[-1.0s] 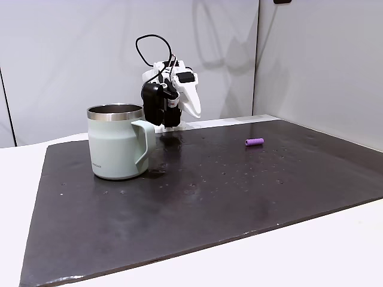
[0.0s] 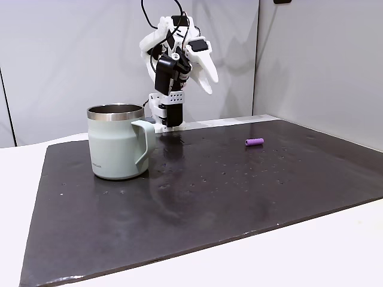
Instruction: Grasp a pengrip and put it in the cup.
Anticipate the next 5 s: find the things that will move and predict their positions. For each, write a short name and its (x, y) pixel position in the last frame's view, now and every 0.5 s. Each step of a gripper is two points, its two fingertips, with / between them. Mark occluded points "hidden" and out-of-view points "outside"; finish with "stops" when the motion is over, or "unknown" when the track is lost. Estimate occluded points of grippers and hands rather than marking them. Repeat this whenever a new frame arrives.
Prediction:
purple pen grip: (254, 142) (254, 142) (254, 142) (254, 142) (254, 142) (254, 142) (256, 138) (259, 133) (258, 109) (231, 74) (178, 68)
white robot gripper: (217, 82)/(211, 94) (245, 81)/(234, 88) (262, 92)/(247, 95) (263, 118)/(249, 115) (262, 137)/(249, 128) (263, 146)/(250, 137) (263, 145)/(253, 137) (262, 136)/(255, 131) (259, 110)/(255, 108) (231, 75)/(228, 74) (177, 68)/(177, 67)

